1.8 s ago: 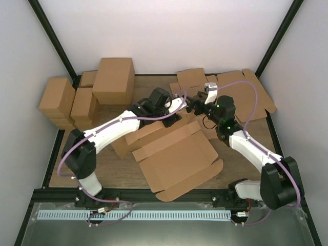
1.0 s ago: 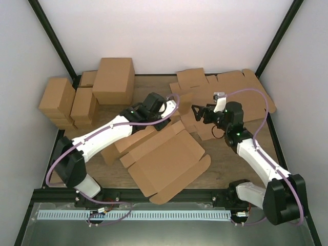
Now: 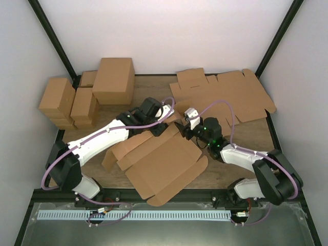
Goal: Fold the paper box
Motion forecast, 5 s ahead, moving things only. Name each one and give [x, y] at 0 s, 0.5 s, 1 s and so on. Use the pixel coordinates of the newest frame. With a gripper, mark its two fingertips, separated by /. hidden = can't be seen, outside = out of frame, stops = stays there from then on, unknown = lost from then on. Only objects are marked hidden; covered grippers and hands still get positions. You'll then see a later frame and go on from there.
robot's left gripper: [160, 119]/[167, 127] [158, 120]/[168, 131] [153, 123]/[165, 134] [151, 125]/[161, 135] [151, 126]/[159, 134] stops
robot's right gripper: [175, 122]/[183, 115] [176, 119]/[178, 116] [176, 119]/[176, 118] [174, 120]/[175, 119] [173, 122]/[176, 119] [190, 122]/[190, 122] [185, 121]/[185, 121] [178, 125]/[178, 125] [172, 136]/[172, 136] [172, 135]/[172, 135] [183, 121]/[184, 121]

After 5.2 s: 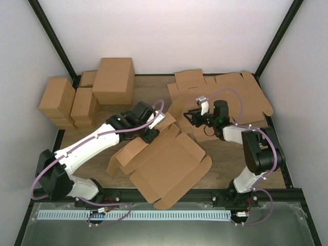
brown cardboard folding box: [160, 157] [160, 157] [160, 157] [161, 155] [162, 155] [162, 154] [162, 152] [162, 149] [159, 154] [157, 159] [157, 161]
robot's left gripper: [151, 128]/[158, 135] [151, 128]/[158, 135] [150, 127]/[157, 134] [149, 125]/[157, 132] [144, 126]/[153, 131] [142, 125]/[152, 130] [141, 119]/[150, 122] [138, 118]/[146, 120] [140, 124]/[148, 128] [144, 126]/[152, 132] [146, 127]/[154, 133]
robot's right gripper: [184, 114]/[189, 112] [178, 107]/[185, 98] [178, 109]/[179, 106] [180, 106]/[180, 106] [175, 112]/[175, 112] [171, 113]/[172, 113] [167, 110]/[168, 110] [163, 108]/[165, 108] [170, 117]/[172, 117] [171, 120]/[173, 120] [165, 129]/[170, 129]

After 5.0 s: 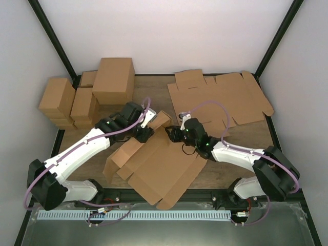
brown cardboard folding box: [157, 161] [158, 164] [158, 166] [158, 166] [159, 166] [161, 168] stops
robot's left gripper: [146, 127]/[154, 133] [148, 130]/[155, 137] [149, 131]/[156, 138] [149, 131]/[156, 138] [150, 132]/[157, 139] [153, 133]/[160, 140] stops
robot's right gripper: [165, 129]/[170, 129] [165, 137]/[175, 133] [164, 143]/[177, 133] [183, 121]/[197, 118] [181, 137]/[192, 132] [170, 139]/[179, 132] [174, 142]/[185, 130] [189, 127]/[205, 119] [183, 130]/[195, 123] [176, 135]/[183, 127] [170, 135]/[175, 128]

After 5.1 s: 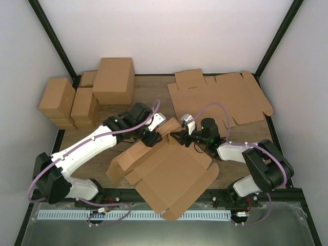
brown cardboard folding box: [163, 168] [164, 166] [164, 167] [165, 168] [165, 170] [165, 170] [165, 170] [165, 167] [163, 146] [163, 130] [165, 127]
robot's left gripper: [155, 133]/[162, 140] [156, 132]/[163, 137] [156, 132]/[163, 137] [156, 131]/[163, 136] [155, 131]/[162, 136] [155, 131]/[162, 136] [156, 132]/[163, 136] [157, 132]/[163, 137] [146, 112]/[161, 124] [110, 100]/[131, 105] [130, 116]/[144, 118]
robot's right gripper: [170, 134]/[175, 128] [172, 127]/[173, 127] [173, 126]/[176, 124] [174, 126]/[177, 124] [174, 137]/[180, 133] [174, 135]/[178, 132] [174, 126]/[179, 123] [175, 121]/[176, 121] [181, 111]/[182, 111] [203, 102]/[204, 103] [207, 106]/[208, 107]

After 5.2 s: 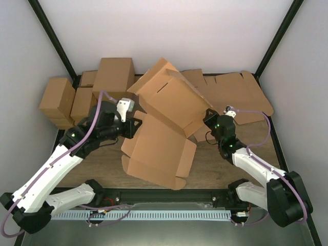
brown cardboard folding box: [166, 126] [154, 123] [146, 121] stops
robot's left gripper: [139, 121]/[141, 122] [135, 111]/[137, 112] [136, 113]/[138, 115] [133, 113]/[143, 119] [107, 91]/[121, 92] [122, 98]/[129, 97] [132, 100]/[137, 98] [136, 100]/[139, 99] stops
robot's right gripper: [208, 110]/[209, 110] [196, 121]/[204, 127] [183, 119]/[194, 120] [180, 90]/[191, 91] [177, 89]/[185, 90] [176, 89]/[184, 89] [175, 93]/[182, 93] [174, 93]/[182, 93] [177, 89]/[186, 87] [179, 69]/[190, 65] [163, 77]/[168, 73]

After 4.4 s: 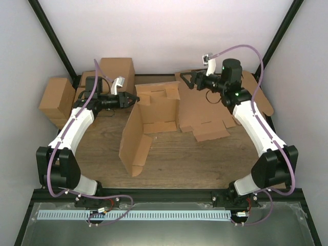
brown cardboard folding box: [147, 121] [147, 122] [147, 123] [147, 125] [147, 125] [146, 124] [147, 122] [146, 120] [149, 119] [161, 131] [162, 132]
robot's left gripper: [136, 100]/[139, 99] [135, 101]/[139, 100] [130, 98]/[136, 97] [121, 104]/[130, 106] [117, 114]/[128, 115] [118, 115]/[128, 116] [120, 115]/[129, 115] [113, 103]/[124, 105] [78, 87]/[98, 91] [101, 97]/[117, 99] [113, 114]/[127, 116]
robot's right gripper: [181, 75]/[191, 72] [164, 74]/[170, 70] [163, 90]/[167, 86] [160, 99]/[164, 90] [156, 108]/[160, 94] [152, 109]/[156, 95] [155, 97]/[157, 93] [158, 92]/[158, 91] [172, 80]/[172, 80] [185, 135]/[186, 135] [186, 140]/[188, 140]

